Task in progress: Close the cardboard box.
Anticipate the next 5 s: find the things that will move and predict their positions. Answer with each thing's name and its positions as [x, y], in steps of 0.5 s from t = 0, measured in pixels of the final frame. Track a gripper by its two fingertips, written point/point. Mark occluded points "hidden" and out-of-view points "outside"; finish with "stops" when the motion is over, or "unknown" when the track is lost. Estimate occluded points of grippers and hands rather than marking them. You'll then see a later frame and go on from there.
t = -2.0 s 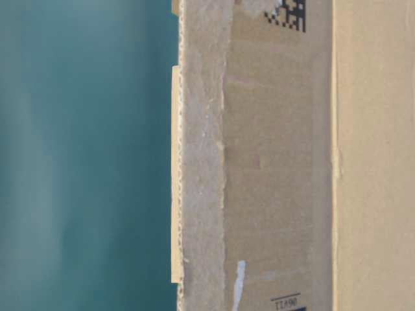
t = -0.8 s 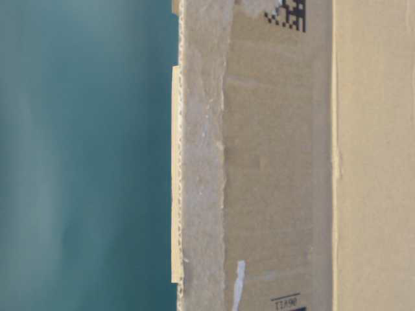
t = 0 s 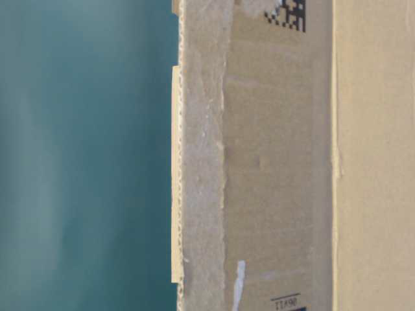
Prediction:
left gripper: outside outside [199, 290]/[199, 290] [219, 273]/[219, 273] [236, 213]/[236, 213] [232, 158]/[232, 158] [236, 134]/[235, 134] [245, 130]/[243, 130] [252, 126]/[249, 126] stops
right gripper: outside [207, 39]/[207, 39] [220, 66]/[220, 66] [257, 82]/[257, 82] [263, 84]/[263, 84] [263, 85]/[263, 85] [252, 84]/[252, 84] [235, 82]/[235, 82] [198, 65]/[198, 65] outside outside

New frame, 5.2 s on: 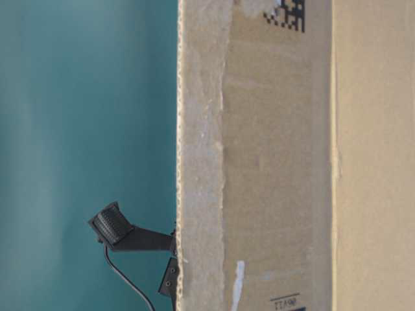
cardboard box: [297, 155] [304, 157] [329, 159] [328, 160] [320, 161] [320, 161] [320, 161] [320, 161] [309, 161] [304, 161] [324, 161]
left gripper: [252, 126]/[249, 126] [252, 126]/[249, 126] [252, 127]/[249, 126] [231, 133]/[228, 132] [192, 150]/[190, 150] [170, 171]/[172, 174] [213, 180]/[213, 184] [219, 183]/[219, 187] [186, 189]/[187, 193] [197, 215]/[198, 219] [232, 236]/[232, 240]
right gripper: outside outside [278, 45]/[273, 45] [297, 54]/[292, 55] [297, 56]/[291, 56] [296, 57]/[291, 58] [296, 58]/[290, 58] stops

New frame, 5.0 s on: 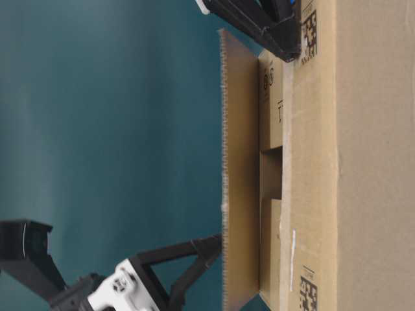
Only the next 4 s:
cardboard box: [324, 161] [338, 159] stops
left gripper: [232, 236]/[233, 240] [264, 252]/[263, 251] [276, 258]/[273, 253] [271, 258]/[268, 253] [251, 265]/[244, 261] [258, 289]/[249, 285] [273, 285]/[265, 282] [283, 282]/[275, 279] [283, 280]/[274, 277]
right gripper: [293, 60]/[288, 60] [291, 60]/[286, 61] [283, 65]/[278, 66] [274, 71]/[269, 72] [273, 71]/[268, 73] [273, 71]/[268, 73] stops

